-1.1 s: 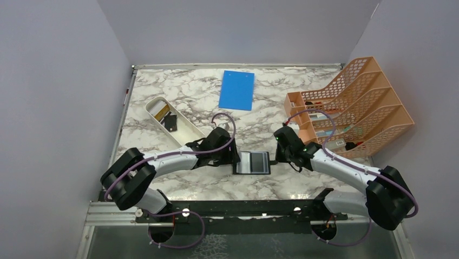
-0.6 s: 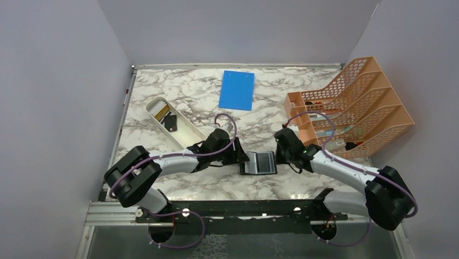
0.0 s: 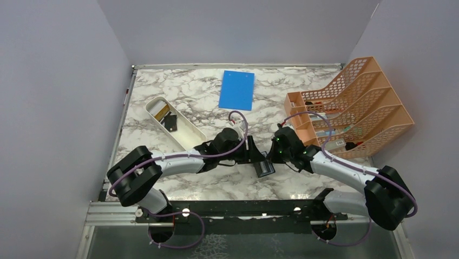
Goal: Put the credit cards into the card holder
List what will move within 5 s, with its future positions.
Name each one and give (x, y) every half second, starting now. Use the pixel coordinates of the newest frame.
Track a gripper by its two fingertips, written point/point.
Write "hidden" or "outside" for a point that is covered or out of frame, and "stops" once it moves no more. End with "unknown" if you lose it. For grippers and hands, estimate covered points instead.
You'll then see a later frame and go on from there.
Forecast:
robot's right gripper: (267, 157)/(267, 157) (271, 158)/(274, 158) (274, 157)/(275, 157) (272, 157)/(274, 157) (270, 156)/(274, 156) (271, 157)/(273, 157) (271, 154)/(274, 154) (273, 153)/(275, 153) (276, 152)/(277, 152) (275, 154)/(276, 154) (272, 160)/(273, 160)

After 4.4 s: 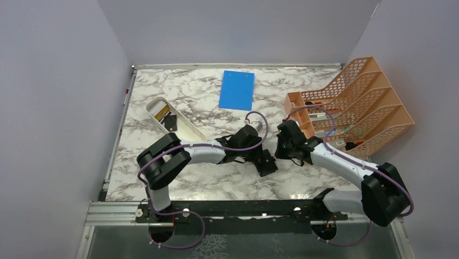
robot's right gripper: (276, 154)/(277, 154) (273, 158)/(274, 158) (270, 161)/(271, 161) (276, 154)/(277, 154) (274, 154)/(275, 155) (270, 158)/(271, 158) (267, 158)/(268, 158) (271, 156)/(273, 157) (272, 159)/(274, 159) stops

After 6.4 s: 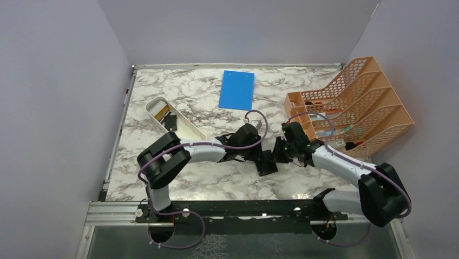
robot's right gripper: (270, 160)/(270, 160) (270, 159)/(270, 159) (270, 160)/(271, 161) (270, 161)/(271, 161) (277, 154)/(278, 154) (279, 155)/(281, 156) (277, 154)/(279, 155) (277, 157)/(279, 157) (276, 160)/(277, 161) stops

